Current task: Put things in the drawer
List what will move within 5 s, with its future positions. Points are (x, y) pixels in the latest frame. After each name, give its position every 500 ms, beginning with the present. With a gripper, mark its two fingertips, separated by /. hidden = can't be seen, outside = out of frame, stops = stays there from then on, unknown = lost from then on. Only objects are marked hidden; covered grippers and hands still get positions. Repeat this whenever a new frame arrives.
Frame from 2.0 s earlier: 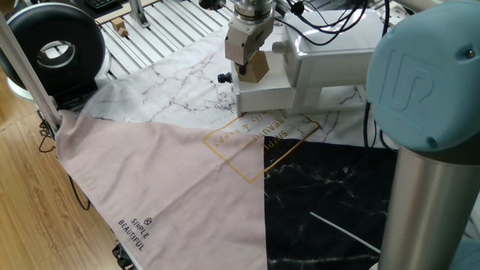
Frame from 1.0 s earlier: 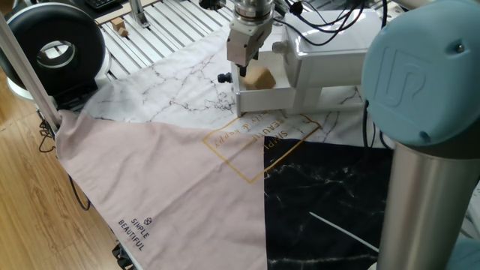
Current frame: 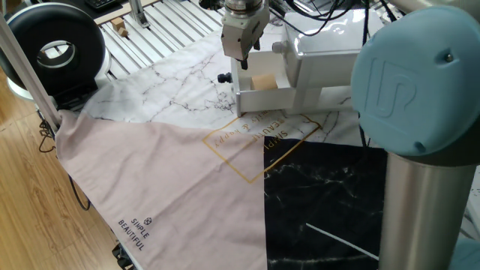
gripper: (246, 67)/(257, 50) (245, 64)/(258, 46) (227, 73)/(243, 57) (193, 81)/(219, 62) (178, 80)/(202, 62) (179, 84)/(202, 66) (182, 90)/(205, 71) (188, 95)/(210, 76) (191, 98)/(213, 79) (195, 99)/(217, 80) (198, 100)/(219, 80)

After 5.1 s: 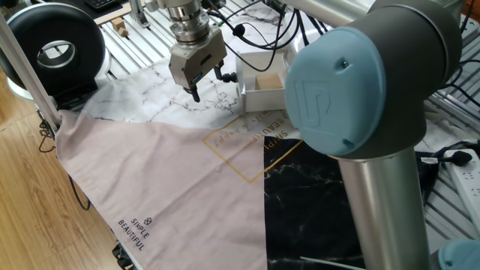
wooden block: (269, 84) (273, 83) (276, 83) (280, 83) (284, 83) (286, 83) hidden hidden hidden hidden hidden
white drawer with black knob: (269, 81) (273, 80) (277, 80) (280, 80) (284, 79) (289, 79) (295, 79) (302, 78) (305, 78) stops
gripper: (199, 100)/(220, 80) (204, 99)/(225, 78) (207, 98)/(228, 77) (211, 98)/(232, 77) (215, 98)/(236, 76) (220, 97)/(240, 75) (227, 96)/(247, 74) (233, 96)/(253, 73) (237, 95)/(257, 72) (240, 95)/(259, 72) (246, 92)/(260, 75)

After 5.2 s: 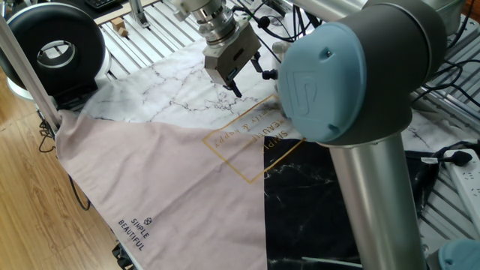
gripper: (247, 92)/(261, 75) (244, 93)/(259, 76) (243, 94)/(258, 77) (246, 94)/(261, 78) (248, 95)/(264, 78) (252, 93)/(267, 76) (253, 94)/(269, 76) (249, 93)/(264, 76) (249, 92)/(265, 75) (254, 91)/(269, 73) (256, 90)/(271, 71)

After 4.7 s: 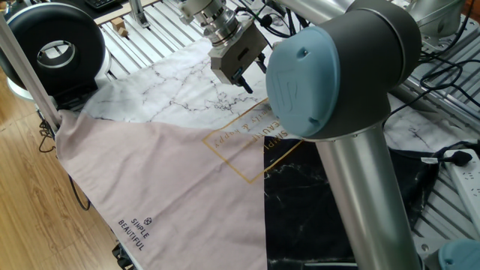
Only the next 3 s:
gripper: (255, 90)/(270, 73) (255, 90)/(269, 72) (242, 95)/(259, 78) (223, 98)/(243, 85) (209, 91)/(216, 87) (195, 74)/(203, 71) (207, 68)/(212, 65)

